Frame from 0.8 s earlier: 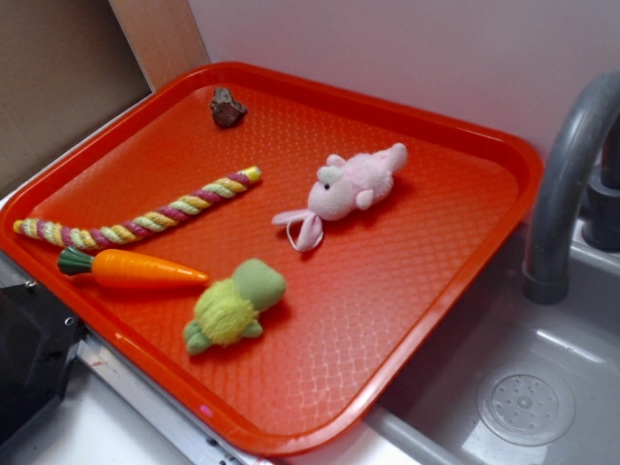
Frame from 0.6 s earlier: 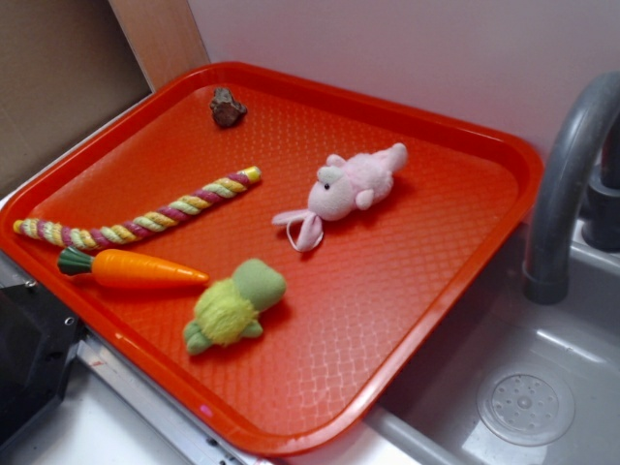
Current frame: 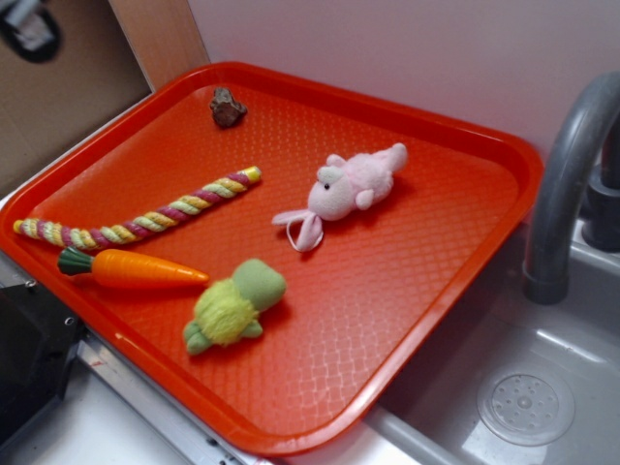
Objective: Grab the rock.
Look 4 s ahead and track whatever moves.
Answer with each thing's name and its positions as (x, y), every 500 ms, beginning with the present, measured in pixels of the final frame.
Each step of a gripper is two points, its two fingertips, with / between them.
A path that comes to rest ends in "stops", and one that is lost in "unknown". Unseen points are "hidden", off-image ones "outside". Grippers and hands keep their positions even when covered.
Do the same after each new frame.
brown rock: (227, 108) (227, 108) (227, 108) hidden hidden hidden (233, 110) (231, 110) (211, 91)
robot's right gripper: (17, 15)/(50, 36) (129, 38)/(157, 63) (185, 48)/(214, 70) (196, 69)/(226, 93) (217, 98)/(243, 125) (223, 106)/(249, 133) (234, 104)/(262, 129) (234, 112)/(257, 130) (207, 102)/(234, 120)

